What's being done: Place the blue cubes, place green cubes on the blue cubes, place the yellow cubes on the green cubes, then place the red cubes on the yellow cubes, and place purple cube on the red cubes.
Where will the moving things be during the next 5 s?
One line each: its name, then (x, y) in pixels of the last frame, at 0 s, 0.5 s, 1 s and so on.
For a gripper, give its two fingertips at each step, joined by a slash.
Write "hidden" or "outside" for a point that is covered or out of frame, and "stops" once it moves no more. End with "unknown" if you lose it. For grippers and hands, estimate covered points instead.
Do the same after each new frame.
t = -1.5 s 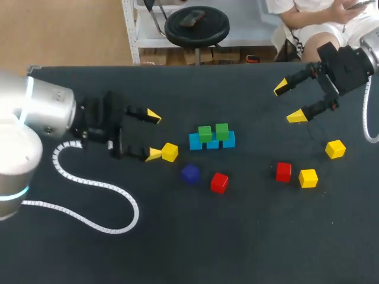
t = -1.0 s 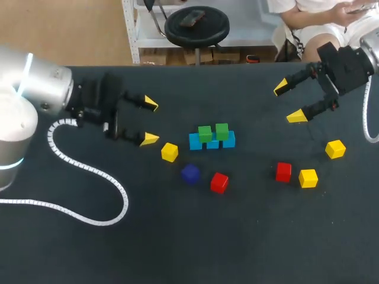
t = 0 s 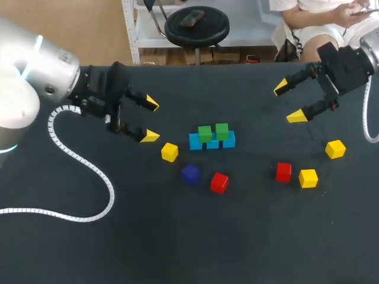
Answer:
robot's left gripper: (155, 109)/(156, 137) (156, 114)/(156, 131) (174, 136)/(174, 136) (182, 146)/(182, 146) (196, 155)/(196, 155) (202, 147)/(202, 147) (206, 150)/(206, 150) (206, 148)/(206, 148) (205, 147)/(205, 147) (208, 151)/(208, 151) (207, 147)/(207, 147)

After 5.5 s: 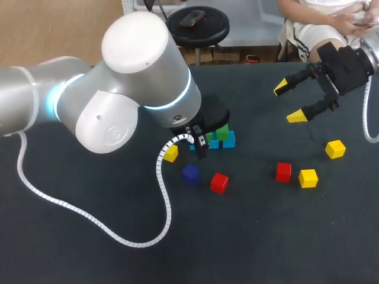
robot's left gripper: (204, 146)/(204, 146) (205, 146)/(205, 146) (204, 145)/(204, 145) (204, 143)/(204, 143) (204, 142)/(204, 142) (202, 141)/(202, 141) (202, 141)/(202, 141) (202, 140)/(202, 140) (202, 138)/(202, 138) (192, 132)/(194, 136) (157, 114)/(163, 139)

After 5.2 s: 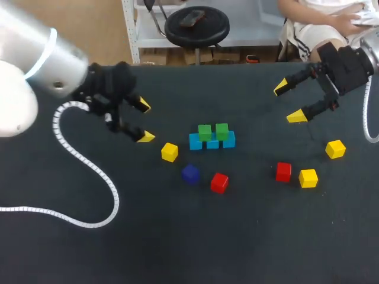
robot's left gripper: (147, 111)/(150, 137) (141, 111)/(139, 138) (149, 108)/(146, 134) (152, 96)/(152, 120) (146, 94)/(146, 116) stops
robot's right gripper: (287, 118)/(276, 94) (287, 118)/(276, 94) (287, 118)/(276, 94) (287, 118)/(276, 94) (287, 118)/(276, 94) (287, 118)/(276, 94) (308, 112)/(296, 87) (339, 148)/(326, 122) (342, 155)/(332, 126) (332, 188)/(318, 159) (353, 203)/(338, 170)

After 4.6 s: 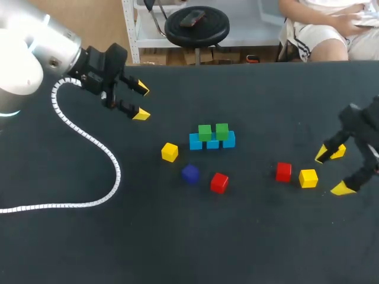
robot's right gripper: (334, 191)/(320, 162) (349, 203)/(334, 171) (327, 197)/(312, 166) (322, 193)/(310, 165) (321, 195)/(309, 166) (316, 189)/(307, 166) (312, 188)/(306, 173) (314, 190)/(307, 175) (313, 187)/(309, 177) (316, 183)/(310, 172) (310, 179)/(304, 167)

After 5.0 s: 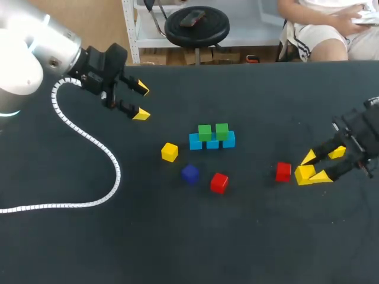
yellow cube: (306, 175) (297, 172) (288, 164) (279, 156) (265, 147) (246, 137) (234, 130) (231, 128) (229, 126) (227, 126) (224, 126)
robot's right gripper: (310, 179)/(304, 167) (301, 176)/(295, 164) (301, 176)/(295, 164) (290, 167)/(284, 156) (270, 144)/(265, 133) (251, 136)/(246, 126) (233, 131)/(227, 120) (234, 130)/(228, 119) (234, 130)/(228, 119) (234, 128)/(228, 118) (224, 126)/(221, 117)

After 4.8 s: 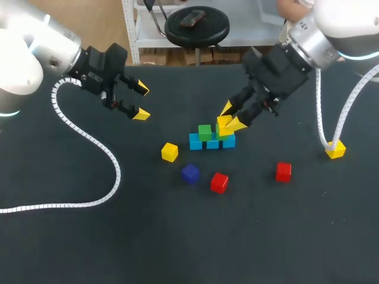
yellow cube: (226, 125) (223, 127) (220, 129) (218, 129) (218, 128) (217, 129) (216, 128) (215, 127) (214, 125) stops
robot's right gripper: (228, 128)/(224, 118) (229, 136)/(226, 127) (222, 132)/(219, 122) (220, 132)/(218, 124) (220, 130)/(218, 121) (218, 130)/(216, 121) (217, 128)/(215, 120) stops

